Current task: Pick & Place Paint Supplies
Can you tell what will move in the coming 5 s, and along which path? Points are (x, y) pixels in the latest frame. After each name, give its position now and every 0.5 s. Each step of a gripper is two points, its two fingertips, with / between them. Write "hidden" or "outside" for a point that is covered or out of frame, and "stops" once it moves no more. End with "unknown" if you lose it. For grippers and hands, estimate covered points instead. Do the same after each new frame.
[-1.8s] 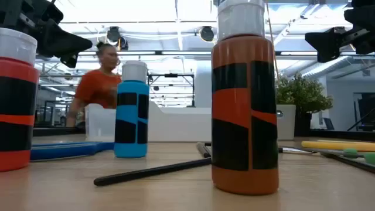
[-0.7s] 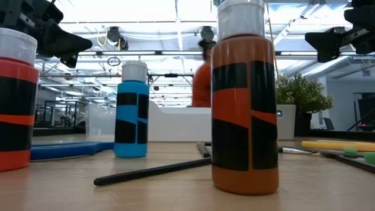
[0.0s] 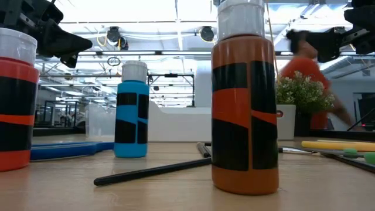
robot's left gripper: (92, 46)/(91, 45) (92, 46)/(91, 45) (92, 46)/(91, 45) (92, 46)/(91, 45) (92, 46)/(91, 45) (92, 46)/(91, 45) (92, 46)/(91, 45) (92, 46)/(91, 45) (92, 46)/(91, 45) (92, 46)/(91, 45) (90, 17)/(88, 15)
robot's right gripper: (341, 19)/(305, 39) (341, 19)/(306, 39) (341, 19)/(306, 39) (342, 19)/(305, 39) (341, 19)/(306, 39) (341, 19)/(306, 39) (341, 0)/(306, 34) outside/(306, 30) outside/(300, 20) (304, 81)/(287, 86) (294, 107)/(279, 109)

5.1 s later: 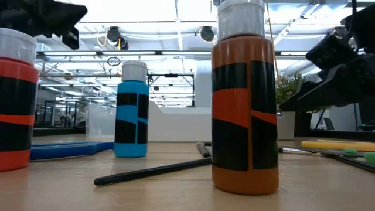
yellow paint bottle: hidden hidden hidden hidden hidden (212, 28) (213, 34) (215, 44) (216, 54) stops
robot's left gripper: (87, 9)/(86, 7) outside outside outside outside (142, 3)/(142, 2) (192, 7)/outside (212, 43)/(216, 37) (216, 43)/(219, 40) (215, 38)/(217, 36) (204, 37)/(206, 36)
robot's right gripper: (293, 108)/(278, 113) (284, 120)/(265, 122) (267, 132)/(252, 130) (268, 135)/(253, 132) (256, 119)/(249, 118) (216, 42)/(213, 46) (211, 67)/(210, 68) (208, 68)/(208, 69) (208, 68)/(208, 69) (207, 64)/(207, 66) (215, 57)/(214, 61)

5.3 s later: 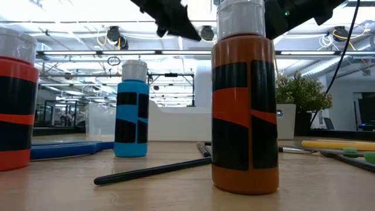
yellow paint bottle: hidden (299, 129) (301, 133) (301, 134) (300, 134) (286, 111) (257, 68) (233, 50) (226, 42) (196, 3) (204, 2)
yellow-handled brush: (341, 146) (342, 146) (343, 146) (347, 147) (351, 147) stops
robot's left gripper: (199, 41)/(199, 41) (196, 44)/(197, 43) (196, 44)/(197, 43) (196, 45)/(197, 44) (196, 45)/(197, 44) (211, 38)/(214, 33) (223, 50)/(225, 42) (223, 49)/(226, 42) (218, 31)/(219, 28) (181, 7)/outside (196, 4)/outside
robot's right gripper: (218, 55)/(216, 59) (279, 98)/(269, 100) (302, 140)/(293, 130) (321, 149)/(308, 143) (313, 150)/(309, 146) (295, 116)/(290, 116) (264, 82)/(260, 82) (249, 67)/(246, 67) (265, 79)/(257, 79) (237, 54)/(237, 53) (217, 1)/(218, 11)

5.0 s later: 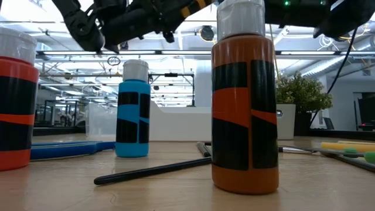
yellow paint bottle: (204, 2) (209, 3) (219, 7) hidden hidden hidden hidden hidden hidden hidden hidden
robot's left gripper: (196, 4)/outside (201, 6)/outside (202, 12)/(201, 2) (200, 36)/(202, 15) (199, 37)/(202, 19) (199, 37)/(202, 19) (199, 39)/(202, 21) (185, 33)/(186, 16) (140, 32)/(137, 15) (26, 66)/(6, 21) outside
robot's right gripper: (217, 1)/(218, 11) outside outside/(222, 1) (246, 31)/(247, 33) (249, 88)/(252, 88) (239, 107)/(241, 107) (236, 109)/(239, 109) (244, 83)/(249, 86) (256, 43)/(254, 54) (270, 16)/(258, 32) outside/(262, 7)

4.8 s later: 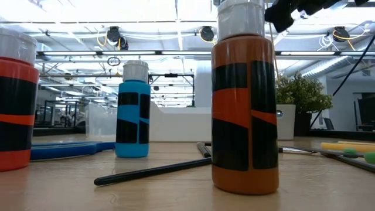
red paint bottle: (11, 101) (11, 101) (11, 101) (11, 101) (13, 84) (49, 15) (175, 8) (226, 28) hidden hidden hidden
blue-handled scissors: (67, 150) (67, 150) (67, 150) (79, 150) (88, 150) stops
robot's left gripper: outside outside (12, 160)/outside (63, 161)/(39, 175) (52, 172)/(26, 191) (93, 35)/(84, 19) (201, 34)/(204, 22) (260, 70)/(267, 62) (262, 83)/(269, 78) (260, 86)/(267, 80) (261, 68)/(272, 56)
robot's right gripper: outside/(258, 16) outside outside outside outside outside outside outside/(234, 8) (234, 13)/(224, 36) (235, 18)/(229, 30) (235, 13)/(228, 24)

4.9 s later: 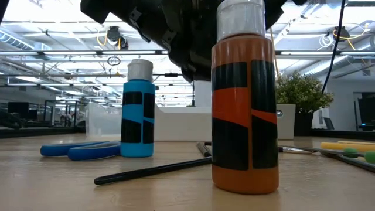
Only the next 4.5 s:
robot's left gripper: (260, 79)/(269, 71) (246, 27)/(254, 4) outside (147, 12)/outside (138, 21)/(139, 10) (136, 23)/(135, 18) (125, 16)/(124, 11) (129, 28)/(131, 23) (130, 34)/(133, 28) (132, 32)/(132, 26)
robot's right gripper: (235, 12)/(228, 23) (241, 17)/(234, 27) (256, 30)/(251, 37) (263, 39)/(262, 44) (252, 66)/(256, 67) (253, 80)/(256, 81) (257, 97)/(261, 98) (259, 100)/(263, 101) (262, 105)/(266, 105) (259, 110)/(264, 110)

